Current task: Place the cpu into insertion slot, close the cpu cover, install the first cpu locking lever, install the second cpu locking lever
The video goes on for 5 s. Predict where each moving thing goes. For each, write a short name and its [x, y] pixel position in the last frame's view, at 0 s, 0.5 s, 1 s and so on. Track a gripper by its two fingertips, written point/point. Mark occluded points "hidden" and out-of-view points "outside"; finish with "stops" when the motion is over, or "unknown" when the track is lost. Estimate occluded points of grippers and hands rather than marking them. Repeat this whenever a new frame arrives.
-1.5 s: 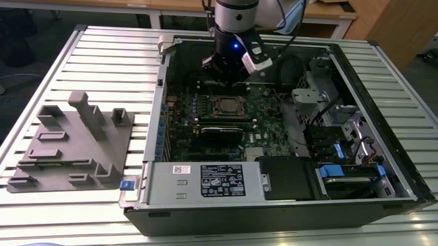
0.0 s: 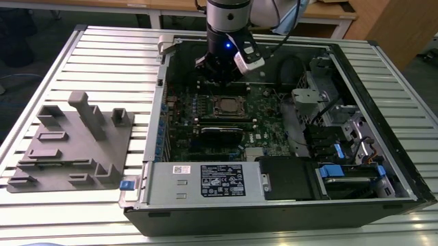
gripper: [222, 97]/[222, 97] [222, 96]/[222, 96] [223, 95]/[222, 95] [222, 95]/[222, 95] [217, 95]/[217, 95] [212, 95]/[211, 95] [209, 95]/[208, 95] stops

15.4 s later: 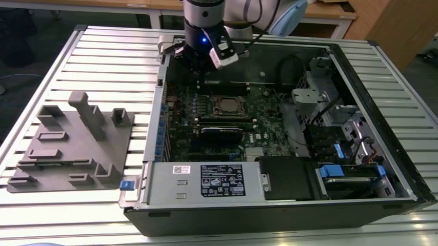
metal cpu locking lever: [209, 87] [211, 87] [214, 87] [218, 88] [222, 89] [225, 90] stops
gripper: [202, 85]/[202, 85] [206, 85]/[206, 85] [210, 85]/[210, 85] [214, 85]/[214, 85] [216, 85]/[216, 85] [217, 85]/[217, 85] [218, 85]/[218, 85] [219, 86]/[219, 86] [219, 87]/[219, 87] stops

